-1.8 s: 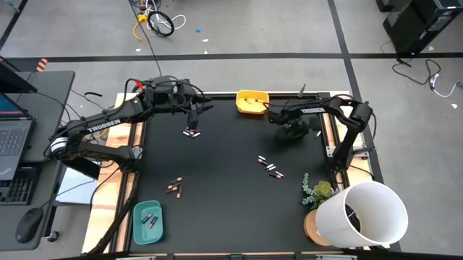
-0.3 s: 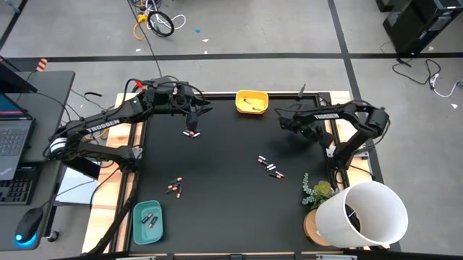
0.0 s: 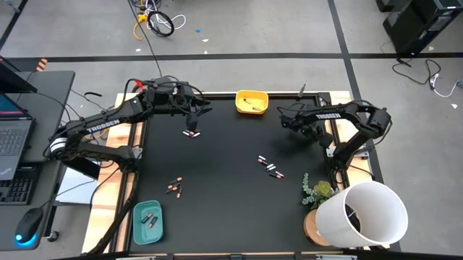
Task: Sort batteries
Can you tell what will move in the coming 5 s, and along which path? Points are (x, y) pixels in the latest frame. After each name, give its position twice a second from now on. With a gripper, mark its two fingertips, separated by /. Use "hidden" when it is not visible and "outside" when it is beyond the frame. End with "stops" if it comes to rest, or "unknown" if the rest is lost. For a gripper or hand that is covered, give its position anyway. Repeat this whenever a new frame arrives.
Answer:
right gripper: (320, 139)/(318, 131) (320, 138)/(318, 131) (320, 136)/(317, 133) (313, 136)/(310, 134) (317, 133)/(313, 131) (299, 132)/(294, 131) (287, 120)/(282, 118) (283, 108)/(279, 107) (264, 106)/(262, 102) (259, 107)/(258, 103) (258, 105)/(258, 99)

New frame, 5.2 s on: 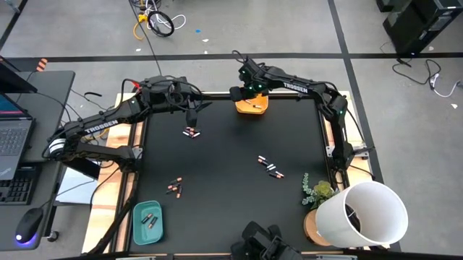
left gripper: (212, 103)/(210, 96) (212, 103)/(210, 96) (212, 102)/(210, 95) (211, 105)/(209, 99) (210, 108)/(208, 102) (212, 110)/(210, 104) (214, 122)/(213, 117) (197, 135)/(199, 129) (188, 137)/(191, 131) (185, 137)/(187, 130) (180, 154)/(183, 146)
right gripper: (258, 104)/(258, 97) (258, 104)/(259, 97) (262, 103)/(263, 96) (261, 109)/(261, 102) (266, 143)/(264, 136) (280, 168)/(277, 162) (282, 171)/(279, 165) (276, 171)/(273, 165) (269, 167)/(267, 161) (265, 165)/(263, 158) (263, 159)/(261, 153)

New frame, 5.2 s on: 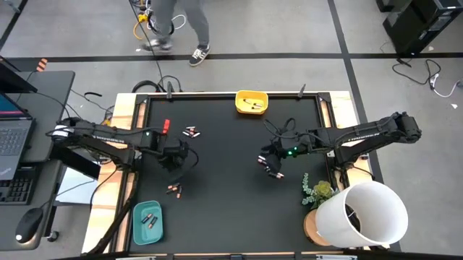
left gripper: (177, 165)/(181, 157) (176, 179)/(181, 171) (175, 185)/(180, 178) (174, 186)/(179, 178) (174, 184)/(178, 178) (174, 185)/(177, 180) (167, 195)/(171, 192) (154, 212)/(158, 209) (149, 215)/(153, 212) (148, 212)/(153, 208) (152, 212)/(158, 207)
right gripper: (262, 155)/(260, 149) (261, 155)/(259, 149) (260, 155)/(259, 149) (260, 155)/(259, 149) (260, 155)/(259, 149) (260, 155)/(259, 149) (260, 153)/(259, 147) (256, 148)/(257, 143) (255, 149)/(255, 144) (255, 148)/(255, 143) (255, 146)/(255, 140)

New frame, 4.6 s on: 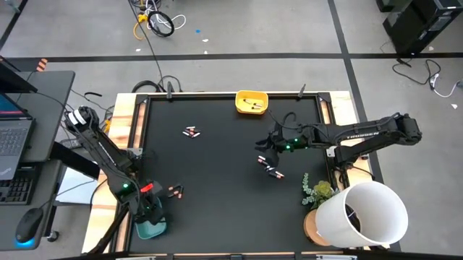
left gripper: (148, 212)/(153, 207) (153, 212)/(159, 207) (164, 201)/(169, 196) (174, 191)/(179, 185) (180, 174)/(184, 167) (185, 156)/(188, 149) (189, 147)/(191, 139) (192, 142)/(194, 134) (195, 139)/(195, 131) stops
right gripper: (255, 148)/(255, 143) (255, 145)/(255, 139) (254, 144)/(255, 139) (252, 144)/(254, 138) (252, 144)/(254, 138) (252, 144)/(254, 138) (252, 138)/(254, 133) (252, 128)/(255, 124) stops

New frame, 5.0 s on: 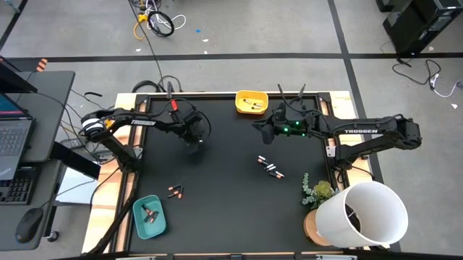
left gripper: (197, 138)/(195, 133) (203, 133)/(202, 128) (209, 129)/(208, 123) (208, 140)/(208, 133) (209, 143)/(209, 136) (209, 141)/(209, 137) (207, 132)/(207, 128) (204, 122)/(204, 118) (207, 125)/(206, 121) (208, 128)/(207, 124) (209, 129)/(209, 125)

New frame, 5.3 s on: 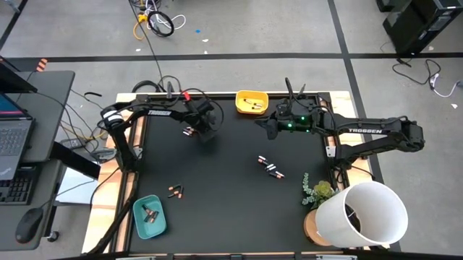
left gripper: (210, 129)/(209, 125) (226, 117)/(225, 113) (242, 105)/(240, 100) (245, 105)/(244, 100) (247, 106)/(246, 102) (249, 108)/(247, 100) (249, 104)/(247, 97) (246, 125)/(246, 117) (247, 139)/(248, 131) (236, 144)/(237, 136) (221, 147)/(222, 140)
right gripper: (255, 121)/(257, 118) (255, 113)/(257, 110) (255, 105)/(257, 102) (254, 105)/(256, 103) (255, 104)/(258, 100) (255, 104)/(258, 100) (266, 114)/(268, 110) (281, 146)/(281, 141) (275, 162)/(273, 157) (272, 167)/(270, 161) (272, 171)/(268, 164)

